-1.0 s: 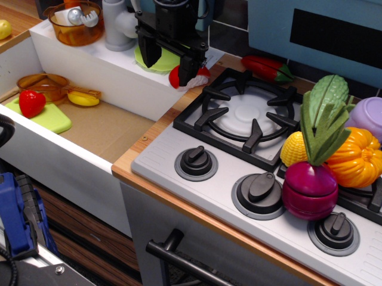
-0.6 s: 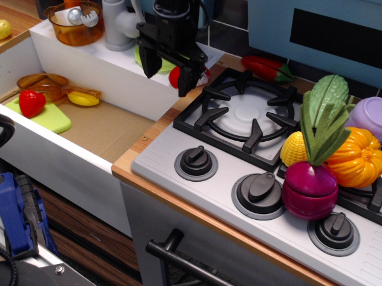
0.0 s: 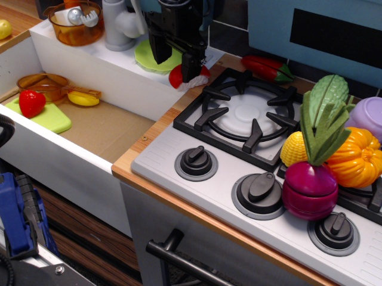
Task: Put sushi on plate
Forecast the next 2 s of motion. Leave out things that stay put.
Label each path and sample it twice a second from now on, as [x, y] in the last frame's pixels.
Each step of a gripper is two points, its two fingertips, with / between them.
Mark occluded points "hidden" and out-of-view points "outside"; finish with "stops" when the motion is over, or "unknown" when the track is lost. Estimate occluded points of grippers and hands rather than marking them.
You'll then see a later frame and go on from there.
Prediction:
red and white sushi: [189, 77] [188, 75] [187, 73] [177, 57] [167, 46]
black robot gripper: [159, 63]/[186, 82] [165, 69]/[188, 85] [171, 74]/[189, 89] [162, 59]/[178, 72] [152, 47]/[167, 60]

